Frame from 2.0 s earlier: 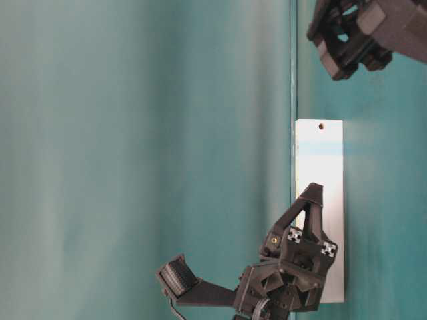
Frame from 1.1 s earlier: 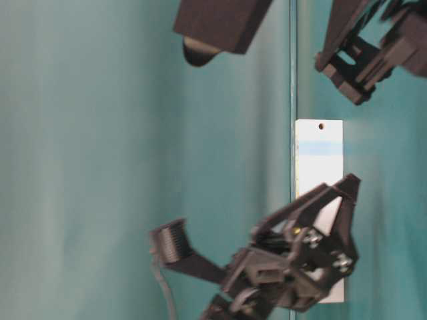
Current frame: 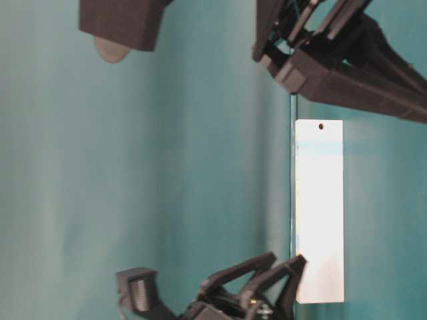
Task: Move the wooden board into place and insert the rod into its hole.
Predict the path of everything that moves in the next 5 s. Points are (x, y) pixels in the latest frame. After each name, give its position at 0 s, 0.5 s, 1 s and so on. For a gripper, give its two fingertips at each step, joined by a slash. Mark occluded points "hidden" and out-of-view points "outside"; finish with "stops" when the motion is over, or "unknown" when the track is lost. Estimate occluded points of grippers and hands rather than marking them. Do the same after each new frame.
white wooden board: (320, 211) (320, 211) (319, 212) (318, 213) (315, 215) (290, 185) (313, 95) (371, 6) (396, 0) (407, 3) (417, 3)
left gripper: (303, 257)/(273, 255) (319, 236)/(288, 236) (326, 232)/(301, 233) (334, 228)/(314, 231) (336, 227)/(322, 231) (314, 199)/(302, 203) (346, 115)/(331, 121) (406, 33)/(388, 44) (426, 0)/(415, 0) (426, 0)/(426, 0) (426, 0)/(426, 0)
right gripper: (426, 121)/(426, 110) (403, 107)/(404, 100) (365, 99)/(388, 66) (327, 90)/(372, 33) (289, 83)/(347, 7) (208, 81)/(239, 10) (172, 67)/(203, 0) (119, 57)/(157, 0) (109, 55)/(147, 0) (106, 51)/(143, 0) (121, 45)/(157, 0)

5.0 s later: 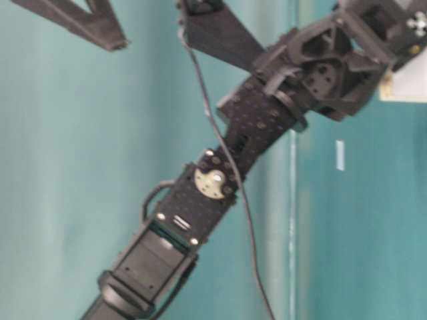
left gripper: (426, 0)/(426, 0) (426, 1)/(414, 2) (426, 55)/(416, 64) (426, 40)/(424, 56) (426, 37)/(426, 52) stops
right gripper: (121, 45)/(157, 0) (123, 46)/(160, 0) (149, 36)/(189, 0) (237, 21)/(286, 1) (360, 77)/(411, 15) (426, 147)/(426, 67) (426, 174)/(426, 94) (426, 193)/(426, 120) (426, 199)/(426, 137) (426, 189)/(426, 151) (426, 183)/(426, 155)

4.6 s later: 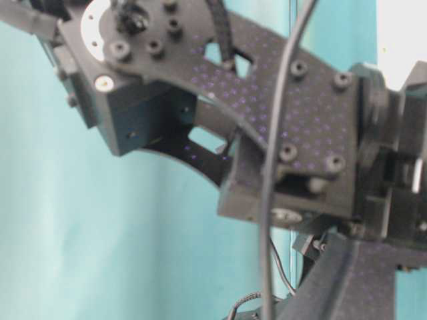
small wooden rod: hidden hidden hidden hidden hidden (307, 195) (178, 103) (230, 11) (270, 20) (310, 30) (343, 50)
left gripper: (426, 40)/(426, 53) (426, 40)/(426, 53) (426, 40)/(426, 53) (426, 40)/(426, 53) (426, 40)/(426, 53) (426, 40)/(426, 53) (426, 40)/(426, 53) (426, 41)/(426, 51) (426, 44)/(426, 52) (426, 48)/(426, 53) (426, 49)/(426, 53)
right gripper: (426, 187)/(426, 153) (426, 182)/(426, 156) (426, 178)/(426, 158) (426, 173)/(426, 160) (382, 218)/(383, 194) (310, 235)/(314, 207) (159, 123)/(172, 110) (211, 30)/(223, 19) (251, 38)/(263, 28) (291, 47)/(304, 37) (323, 66)/(338, 55)

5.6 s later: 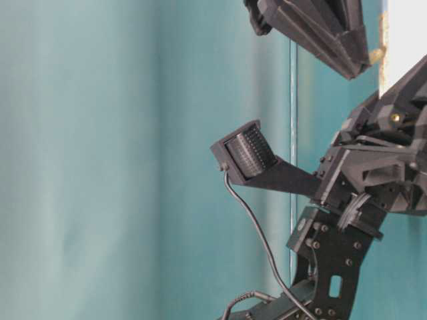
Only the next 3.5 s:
small wooden rod: (373, 58) (375, 55) (377, 52) (379, 50) (380, 48) stops
right gripper: (352, 76)/(367, 65) (358, 69)/(373, 58) (364, 61)/(379, 51) (369, 55)/(385, 45) (370, 56)/(386, 45) (360, 54)/(379, 40) (330, 50)/(358, 28) (312, 47)/(346, 21)

